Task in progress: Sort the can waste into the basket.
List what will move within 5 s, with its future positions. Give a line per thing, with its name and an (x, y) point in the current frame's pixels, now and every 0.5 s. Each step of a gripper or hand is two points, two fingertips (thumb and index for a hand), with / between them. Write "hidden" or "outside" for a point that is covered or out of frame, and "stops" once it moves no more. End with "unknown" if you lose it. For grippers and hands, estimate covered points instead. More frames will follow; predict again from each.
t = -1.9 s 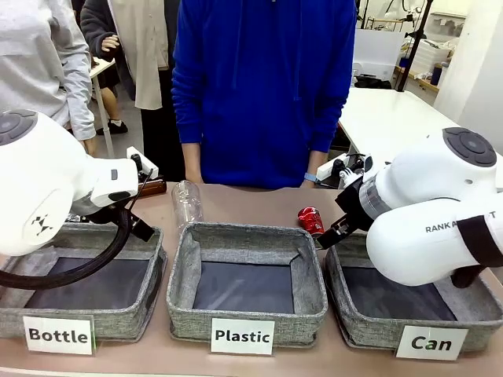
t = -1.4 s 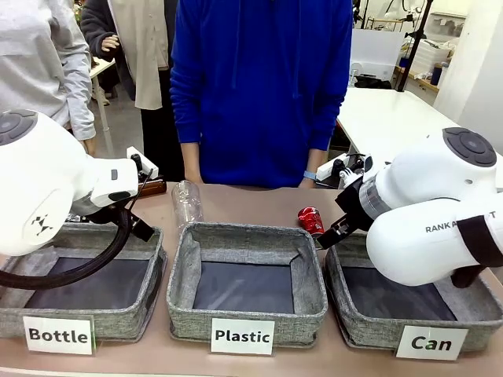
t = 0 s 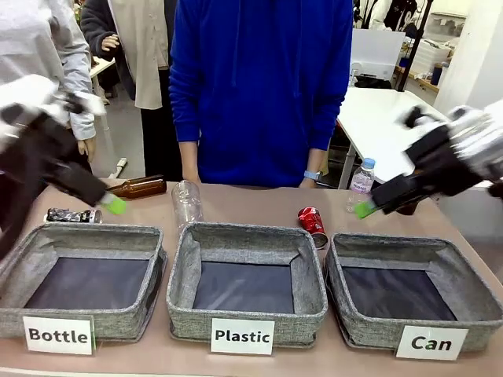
large clear plastic bottle: (189, 210) (189, 210) (189, 210) (189, 210) (188, 210) (200, 194) (218, 179) (230, 233) (248, 275) (250, 281) (252, 282)
hand on the left: (200, 191)/(193, 201) (198, 190)/(191, 200) (196, 188)/(189, 199) (203, 177)/(195, 190) (205, 196)/(190, 205) (209, 183)/(189, 205) (216, 160)/(197, 198) (228, 219)/(191, 246) (236, 215)/(200, 246) (220, 189)/(204, 205) (187, 187)/(182, 197)
hand on the right: (299, 193)/(302, 204) (300, 193)/(302, 204) (300, 193)/(303, 204) (300, 193)/(302, 204) (300, 191)/(302, 202) (299, 191)/(302, 202) (299, 192)/(302, 203) (299, 190)/(302, 201) (298, 189)/(301, 200) (286, 189)/(289, 200) (276, 188)/(279, 199)
robot's left gripper: (122, 210)/(101, 202) outside outside outside stops
robot's right gripper: (383, 211)/(359, 213) (497, 214)/outside outside outside (497, 225)/(492, 194) (395, 199)/(359, 187) (370, 181)/(331, 184) (392, 190)/(355, 187) (482, 223)/(451, 205) (470, 228)/(438, 210) (390, 200)/(351, 195)

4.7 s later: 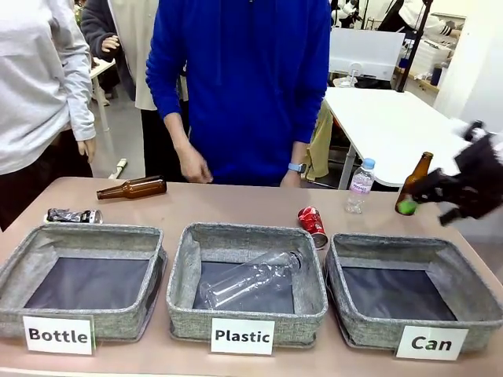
small water bottle with blue cap: (360, 187) (360, 187) (360, 187) (360, 187) (358, 186) (337, 181) (275, 184) (250, 217) (226, 250) (212, 271) (214, 271)
hand on the left: (211, 179)/(204, 185) (184, 187)/(178, 198) (184, 187)/(177, 197) (189, 186)/(182, 197) (194, 186)/(188, 197) (195, 186)/(188, 197) (196, 186)/(189, 197) (195, 185)/(188, 196) (193, 185)/(187, 195) stops
hand on the right: (281, 188)/(284, 200) (276, 188)/(279, 199) (277, 187)/(280, 198) (307, 184)/(317, 193) (346, 179)/(364, 188) (332, 177)/(339, 196) (276, 177)/(277, 197) (250, 191)/(261, 215) (225, 205)/(245, 233) (226, 194)/(243, 221) (267, 175)/(271, 191)
robot's right gripper: (437, 221)/(401, 208) (375, 191)/(336, 190) (343, 192)/(308, 195) (329, 214)/(296, 216) (358, 209)/(319, 211) (484, 240)/(435, 241) outside outside (497, 228)/(469, 210) (456, 216)/(418, 207) outside/(470, 197)

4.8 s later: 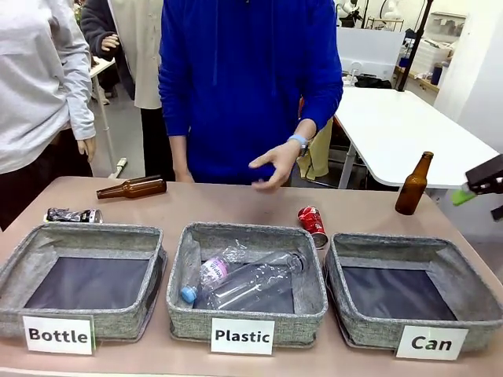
brown glass bottle: (413, 186) (413, 186) (413, 186) (413, 186) (413, 186) (413, 186) (413, 186) (413, 186) (357, 176) (296, 166) (250, 160)
hand on the left: (193, 185)/(186, 196) (186, 187)/(179, 197) (179, 188)/(173, 198) (177, 188)/(171, 199) (180, 188)/(174, 199) (189, 188)/(183, 199) (193, 188)/(187, 198) (194, 187)/(188, 198) (196, 187)/(189, 198) (204, 179)/(199, 190) (215, 167)/(207, 182)
hand on the right: (251, 166)/(254, 185) (292, 189)/(296, 200) (279, 188)/(282, 199) (279, 188)/(282, 199) (280, 188)/(283, 199) (288, 185)/(294, 193) (369, 167)/(387, 176) (413, 195)/(425, 204) (348, 176)/(347, 191) (290, 157)/(297, 180) (255, 144)/(260, 169)
robot's right gripper: (492, 216)/(456, 199) (482, 216)/(445, 202) (379, 215)/(340, 220) (339, 194)/(305, 201) (331, 201)/(298, 202) (339, 203)/(304, 199) (328, 213)/(296, 213) (374, 217)/(335, 222) (501, 260)/(463, 262) outside outside

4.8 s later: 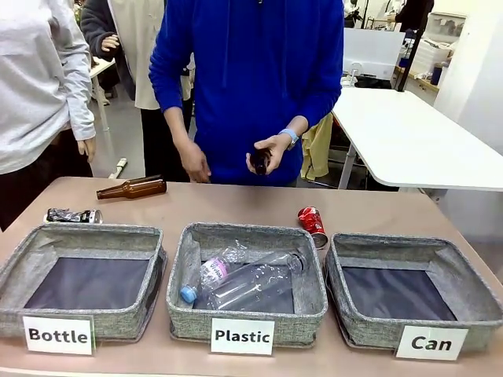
brown glass bottle: (260, 160) (235, 160) (190, 166) (128, 195) (93, 243) (81, 275) (77, 277) (68, 279) stops
hand on the left: (209, 174)/(205, 185) (224, 157)/(211, 178) (208, 153)/(182, 173) (150, 181)/(113, 199) (114, 227)/(74, 251) (99, 263)/(60, 285) (99, 255)/(58, 276) (100, 225)/(57, 247) (152, 164)/(131, 185) (159, 172)/(144, 189) (166, 179)/(156, 193)
hand on the right: (255, 145)/(266, 173) (254, 142)/(251, 164) (269, 159)/(263, 175) (292, 188)/(296, 197) (292, 187)/(297, 197) (294, 185)/(298, 195) (291, 185)/(296, 195) (287, 185)/(291, 196) (281, 188)/(284, 199) stops
robot's right gripper: outside outside (471, 194)/(447, 168) (398, 196)/(360, 190) (388, 192)/(350, 191) (377, 195)/(340, 196) (335, 196)/(303, 202) (327, 205)/(296, 210) (331, 214)/(300, 219) (329, 222)/(298, 227) (321, 228)/(299, 231)

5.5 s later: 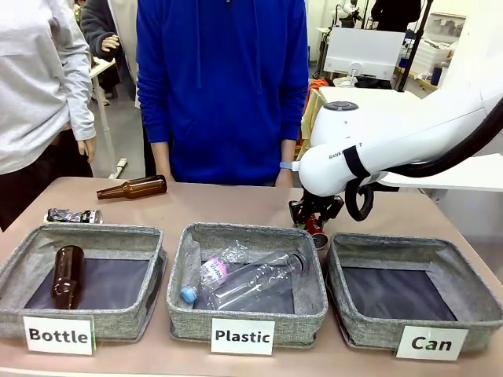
brown glass bottle: (135, 188) (135, 188) (135, 188) (135, 188) (135, 188) (135, 188) (140, 189) (172, 179) (215, 159) (224, 147) (217, 151)
crushed red can: (312, 227) (314, 226) (331, 192) (387, 223) (433, 239) (417, 245) (387, 276) stops
hand on the left: (174, 187)/(168, 197) (174, 187)/(168, 197) (177, 186)/(171, 197) (190, 184)/(184, 195) (203, 172)/(197, 183) (192, 157)/(184, 168) (158, 185)/(134, 191) (185, 171)/(163, 188) (215, 144)/(206, 174) (217, 137)/(216, 161) (211, 135)/(210, 156)
hand on the right: (276, 188)/(279, 199) (277, 188)/(280, 200) (278, 188)/(281, 199) (284, 189)/(287, 200) (294, 191)/(297, 202) stops
robot's right gripper: (314, 229)/(305, 230) (315, 230)/(306, 230) (332, 193)/(321, 194) (396, 239)/(391, 246) (424, 232)/(423, 242) (421, 225)/(419, 250) (420, 222)/(421, 254) (418, 236)/(413, 259) (455, 260)/(462, 247) (453, 249)/(465, 219) (454, 253)/(466, 226)

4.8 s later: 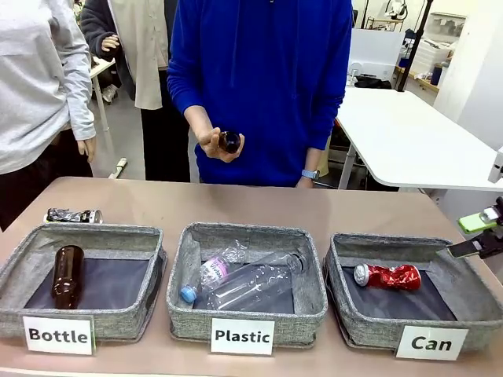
brown glass bottle: (228, 141) (200, 165) (127, 232) (112, 275) (109, 275) (96, 277) stops
hand on the left: (218, 130)/(217, 156) (202, 143)/(199, 155) (145, 211)/(145, 223) (131, 277)/(98, 287) (144, 196)/(119, 209) (189, 179)/(182, 183) (183, 183)/(176, 190) (177, 186)/(171, 196) (174, 187)/(168, 197) (178, 186)/(172, 196) (195, 186)/(189, 196)
hand on the right: (296, 192)/(299, 203) (296, 192)/(299, 203) (296, 191)/(299, 202) (293, 188)/(297, 200) (287, 189)/(290, 200) (280, 190)/(283, 201) (277, 189)/(280, 200) (275, 189)/(279, 200) (277, 190)/(281, 201) (279, 190)/(282, 201) (292, 189)/(295, 200)
robot's left gripper: outside outside outside outside outside outside (9, 191)/outside (71, 186)/(53, 174) (78, 182)/(61, 170) (78, 186)/(67, 168) (65, 187)/(74, 159)

